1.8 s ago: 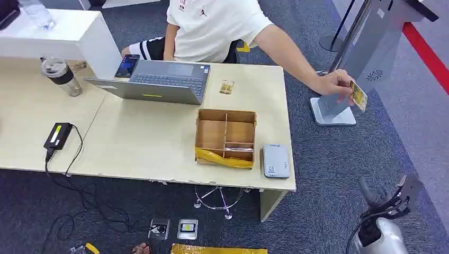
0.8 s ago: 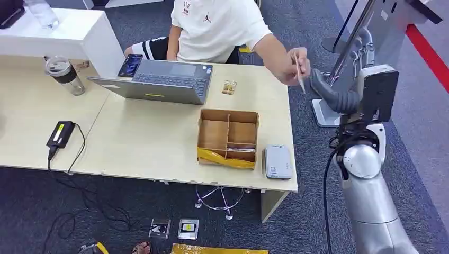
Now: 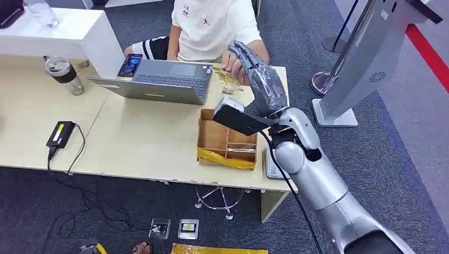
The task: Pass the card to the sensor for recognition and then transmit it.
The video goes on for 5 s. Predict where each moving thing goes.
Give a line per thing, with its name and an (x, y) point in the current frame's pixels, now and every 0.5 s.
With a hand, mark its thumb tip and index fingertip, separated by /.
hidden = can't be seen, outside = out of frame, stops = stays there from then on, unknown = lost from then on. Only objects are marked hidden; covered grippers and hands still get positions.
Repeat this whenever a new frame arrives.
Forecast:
yellow printed card: (227, 76) (223, 105) (228, 107) (240, 100) (254, 106) (261, 115) (261, 126) (264, 135) (270, 134) (277, 139) (284, 146)
human hand: (232, 70)/(224, 67) (226, 97)/(219, 97) (229, 99)/(222, 101) (232, 91)/(226, 91) (270, 111)/(272, 114) (294, 127)/(300, 133) (293, 129)/(298, 134) (291, 129)/(297, 135) (289, 127)/(297, 133) (289, 126)/(298, 130) (296, 124)/(305, 124)
robot hand: (226, 100)/(230, 47) (223, 110)/(227, 65) (224, 109)/(228, 69) (233, 103)/(233, 87) (255, 111)/(252, 100) (266, 123)/(262, 110) (266, 133)/(262, 122) (268, 142)/(265, 131) (273, 140)/(271, 130) (278, 144)/(276, 135) (287, 150)/(285, 142)

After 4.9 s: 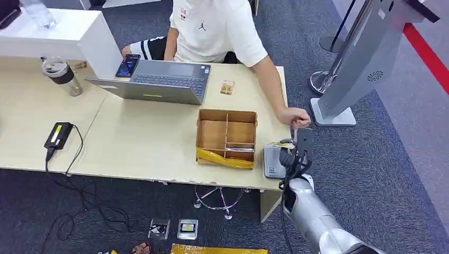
yellow printed card: (283, 145) (292, 151) (299, 158) (306, 155) (306, 100) (263, 66) (215, 65) (227, 63) (215, 65) (223, 84) (227, 96)
human hand: (294, 124)/(303, 126) (301, 123)/(309, 122) (301, 123)/(308, 123) (292, 123)/(300, 125) (275, 83)/(278, 98) (233, 54)/(230, 76) (194, 53)/(186, 71) (220, 61)/(212, 68) (215, 64)/(214, 72) (221, 80)/(222, 94) (224, 90)/(227, 107)
robot hand: (284, 149)/(282, 141) (294, 155)/(292, 148) (300, 163)/(298, 155) (307, 162)/(307, 152) (305, 113)/(306, 94) (263, 78)/(261, 59) (216, 74)/(211, 57) (231, 76)/(236, 50) (224, 98)/(241, 54) (201, 139)/(207, 88) (178, 166)/(176, 112)

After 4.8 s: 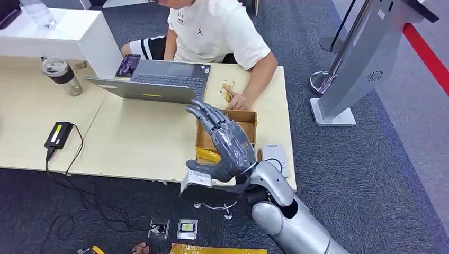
robot hand: (188, 163)/(187, 108) (162, 169)/(159, 119) (166, 171)/(163, 124) (203, 159)/(206, 116) (229, 152)/(240, 116) (224, 159)/(234, 120) (221, 164)/(230, 124) (224, 162)/(235, 125) (231, 164)/(240, 129) (237, 164)/(240, 137) (238, 163)/(239, 137)

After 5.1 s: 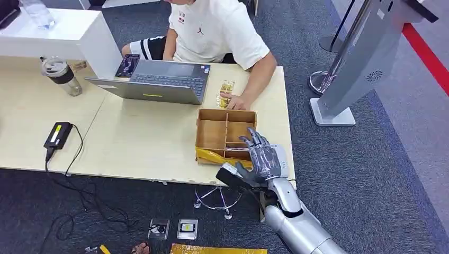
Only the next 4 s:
yellow printed card: (223, 100) (225, 100) (230, 100) hidden hidden hidden (218, 87) (219, 63) (232, 102)
yellow printed card: (240, 149) (241, 150) (244, 148) (238, 134) (229, 118) (221, 102) (210, 87) (214, 63) (233, 102)
human hand: (220, 94)/(227, 108) (220, 93)/(228, 108) (221, 91)/(230, 108) (221, 90)/(224, 105) (220, 88)/(216, 101) (220, 87)/(207, 97) (219, 73)/(206, 91) (223, 52)/(213, 65) (231, 93)/(232, 104)
robot hand: (238, 163)/(239, 138) (244, 157)/(243, 148) (251, 150)/(250, 142) (244, 135)/(241, 128) (235, 119)/(231, 111) (226, 102)/(220, 95) (232, 111)/(235, 85) (270, 108)/(276, 76) (306, 102)/(311, 77)

